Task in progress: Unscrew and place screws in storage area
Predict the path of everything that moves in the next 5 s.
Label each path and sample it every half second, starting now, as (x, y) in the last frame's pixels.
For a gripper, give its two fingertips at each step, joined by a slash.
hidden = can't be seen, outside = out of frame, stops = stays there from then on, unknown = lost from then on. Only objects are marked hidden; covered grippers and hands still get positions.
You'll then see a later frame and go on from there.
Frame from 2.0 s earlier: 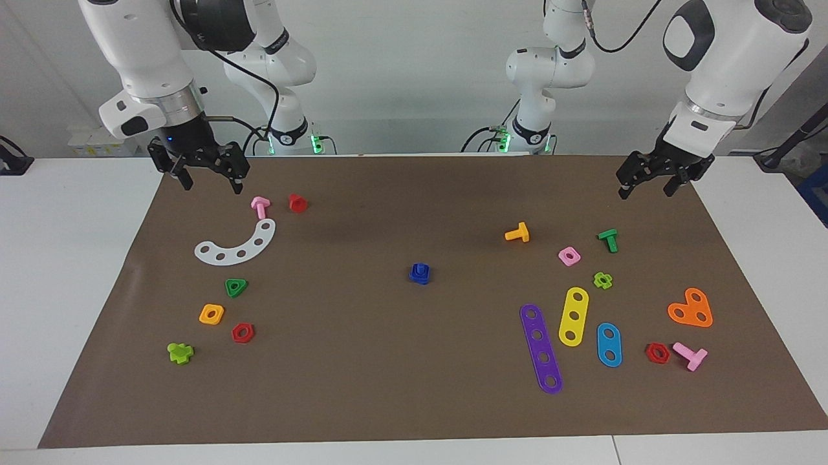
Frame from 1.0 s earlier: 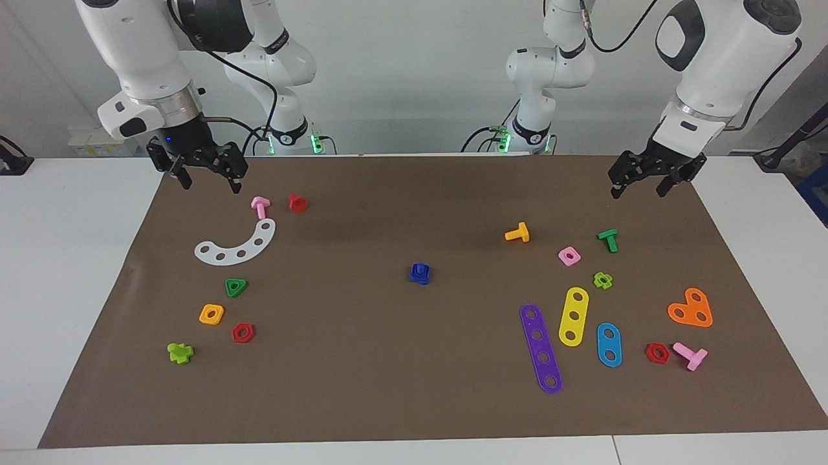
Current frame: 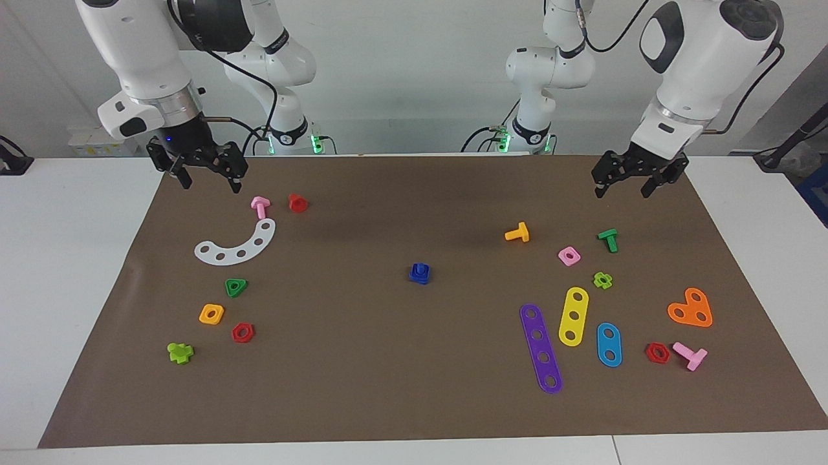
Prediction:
blue square nut: (419, 270) (419, 270) (419, 270) (419, 270) (420, 270) (421, 269) (426, 265) (491, 287) (525, 284) (536, 282) (537, 282)
robot's left gripper: (600, 194)/(642, 194) (496, 231)/(534, 230) (429, 258)/(466, 258) (411, 279)/(445, 280) (406, 277)/(438, 278) (409, 273)/(428, 274) (412, 267)/(430, 267) (485, 289)/(503, 288) (529, 283)/(546, 286) (540, 273)/(576, 281) (620, 214)/(661, 219)
robot's right gripper: (189, 185)/(235, 189) (189, 185)/(235, 189) (189, 185)/(235, 189) (188, 185)/(234, 189) (189, 185)/(235, 189) (191, 185)/(237, 189) (193, 185)/(239, 189) (218, 187)/(265, 188) (306, 226)/(348, 225) (377, 256)/(414, 256) (404, 266)/(436, 264)

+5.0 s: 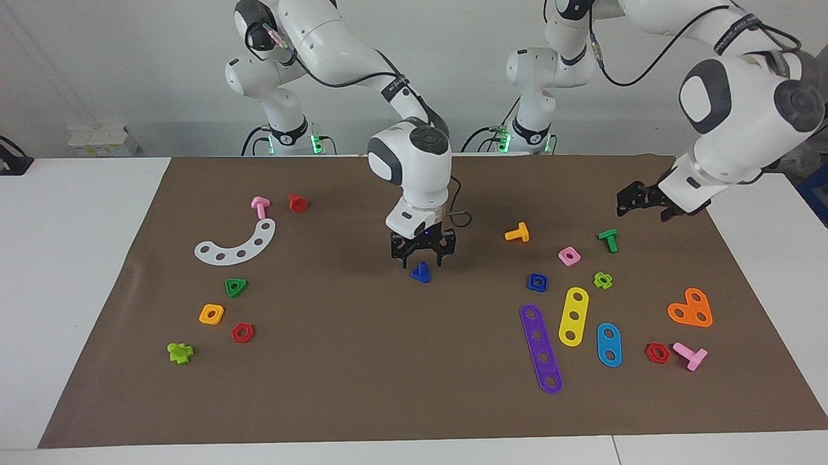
blue screw: (420, 274) (420, 274) (420, 274) (412, 273) (357, 275) (305, 285) (287, 284) stops
robot's left gripper: (624, 209)/(665, 214) (646, 175)/(692, 175) (647, 202)/(694, 202) (646, 187)/(693, 187) (640, 188)/(685, 185) (644, 187)/(689, 183) stops
robot's right gripper: (405, 267)/(437, 265) (413, 269)/(435, 268) (413, 269)/(431, 268) (415, 267)/(423, 266) (351, 269)/(359, 269) (299, 281)/(307, 280) (282, 280)/(290, 280) (260, 278)/(291, 276) (229, 247)/(272, 246) (207, 207)/(254, 207) (199, 174)/(248, 176)

